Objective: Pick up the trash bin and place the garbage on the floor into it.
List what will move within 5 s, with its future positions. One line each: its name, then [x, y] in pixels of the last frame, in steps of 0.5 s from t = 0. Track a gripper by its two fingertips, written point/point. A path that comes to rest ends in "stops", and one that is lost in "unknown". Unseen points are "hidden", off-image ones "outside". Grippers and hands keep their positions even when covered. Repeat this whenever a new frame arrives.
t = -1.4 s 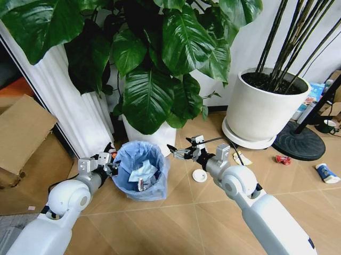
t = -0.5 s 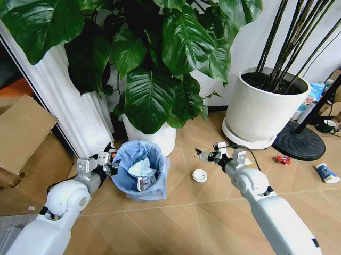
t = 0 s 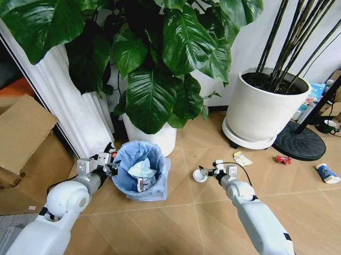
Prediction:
white round cup lid: [200, 176] [200, 176] [200, 176] [200, 176] [200, 176] [199, 176] [199, 174] [194, 162] [183, 146] [158, 151] [146, 160]
robot's right gripper: [214, 165]/[200, 166] [214, 169]/[200, 170] [211, 170]/[198, 171] [212, 173]/[199, 174] [208, 174]/[201, 174] [203, 175]/[203, 175] [205, 176]/[205, 176] [195, 157]/[195, 157] [190, 139]/[190, 139] [160, 145]/[160, 145] [150, 153]/[147, 155]

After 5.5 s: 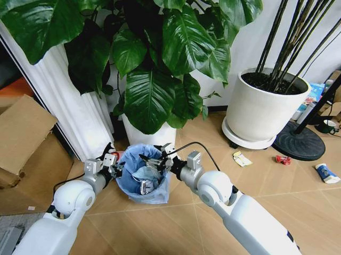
yellow and white wrapper: [242, 159] [242, 159] [242, 159] [237, 159] [226, 160] [211, 160] [194, 161] [185, 163] [187, 168] [188, 172] [188, 177]
crushed red can: [283, 160] [283, 160] [283, 160] [278, 161] [268, 161] hidden hidden hidden hidden [233, 174] [234, 179]
robot's right gripper: [155, 146]/[141, 154] [180, 136]/[163, 145] [212, 149]/[194, 154] [217, 151]/[199, 154] [217, 151]/[199, 154] [218, 152]/[201, 156] [218, 152]/[200, 156] [220, 153]/[202, 156] [218, 156]/[200, 159] [217, 162]/[199, 166] [218, 169]/[200, 174]

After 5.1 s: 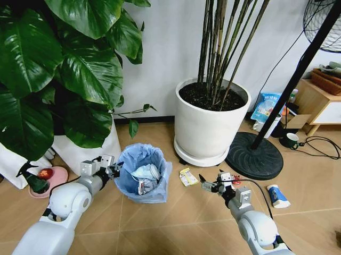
yellow and white wrapper: [188, 177] [190, 189] [190, 190] [190, 190] [190, 190] [190, 189] [190, 189] [191, 189] [191, 191] [188, 174] [185, 158]
crushed red can: [234, 180] [238, 190] [238, 193] [239, 192] [238, 192] [238, 192] [237, 192] [237, 192] [239, 193] hidden hidden
robot's right gripper: [218, 170]/[200, 175] [216, 175]/[198, 180] [215, 188]/[199, 193] [206, 185]/[192, 190] [197, 188]/[184, 192] [196, 186]/[183, 190] [195, 186]/[184, 189] [192, 188]/[187, 189] [191, 190]/[191, 190] [185, 177]/[185, 177] [186, 159]/[185, 159]

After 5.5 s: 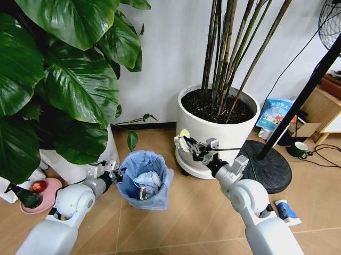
trash bin with blue liner: [144, 180] [144, 174] stops
white round cup lid: [156, 179] [156, 173] stops
yellow and white wrapper: [183, 141] [163, 145] [152, 156] [144, 163] [145, 168] [145, 173] [145, 176] stops
crushed red can: hidden hidden [239, 193] [239, 193] hidden hidden hidden hidden [233, 181] [231, 178] [225, 178]
robot's left gripper: [126, 169]/[126, 169] [125, 162]/[126, 162] stops
robot's right gripper: [185, 137]/[185, 137] [162, 141]/[162, 141] [154, 152]/[152, 153] [157, 148]/[146, 155] [163, 142]/[146, 153] [182, 142]/[164, 150] [208, 158]/[190, 164] [209, 165]/[191, 172] [209, 166]/[191, 173] [212, 168]/[194, 174] [213, 171]/[195, 176]

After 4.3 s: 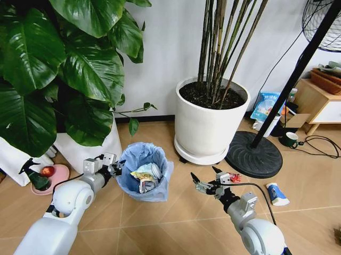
trash bin with blue liner: [144, 172] [144, 171] [143, 171] [144, 173] [144, 178] [144, 183] [146, 182] [147, 180] stops
white round cup lid: [156, 171] [156, 171] [155, 171] [156, 172] [156, 176] [157, 181] [159, 180] [160, 179] stops
yellow and white wrapper: [144, 176] [143, 176] [143, 176] [143, 177] [142, 182] [142, 187] [145, 186] [145, 185] stops
crushed red can: [232, 177] [229, 178] [220, 178] [209, 178] [201, 178] stops
robot's left gripper: [125, 161]/[125, 161] [124, 161]/[124, 161] [124, 161]/[124, 161] [124, 162]/[124, 162] [123, 168]/[123, 168] [125, 171]/[125, 171] [127, 171]/[127, 171] stops
robot's right gripper: [211, 168]/[193, 174] [213, 171]/[195, 176] [214, 171]/[196, 177] [216, 173]/[198, 178] [218, 171]/[200, 175] [225, 179]/[209, 183] [221, 173]/[208, 180] [207, 174]/[196, 183] [205, 172]/[195, 180] [203, 174]/[195, 181] [200, 177]/[197, 179]

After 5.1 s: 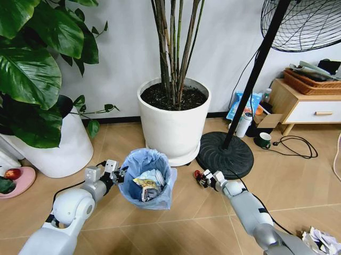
trash bin with blue liner: [147, 179] [148, 179] [149, 181] [146, 182] [146, 182] [150, 180] [158, 178] [158, 177] [159, 176] [156, 176] [153, 175]
white round cup lid: [159, 177] [160, 178] [161, 180] [158, 181] [160, 181] [163, 179] [171, 177] [171, 176] [171, 175] [170, 176] [166, 175]
yellow and white wrapper: [145, 183] [145, 184] [147, 185] [144, 186] [145, 186] [148, 184] [156, 182] stops
crushed red can: [200, 177] [201, 178] [204, 177] [208, 165] [204, 157] [194, 141] [181, 140] [169, 145] [162, 166] [156, 168] [152, 168]
robot's left gripper: [127, 168]/[127, 168] [128, 168]/[128, 168] [129, 170]/[129, 170] [127, 171]/[127, 171] [127, 171]/[127, 171] [129, 167]/[129, 167] [139, 165]/[140, 165] [139, 164]/[139, 164] [139, 163]/[139, 163] [136, 163]/[136, 163] [133, 162]/[133, 162]
robot's right gripper: [200, 177]/[197, 179] [201, 178]/[198, 180] [203, 175]/[200, 178] [207, 163]/[202, 166] [202, 156]/[197, 160] [192, 138]/[187, 143] [173, 141]/[169, 146] [163, 145]/[159, 150] [161, 143]/[153, 152] [176, 135]/[161, 148] [218, 136]/[202, 143]

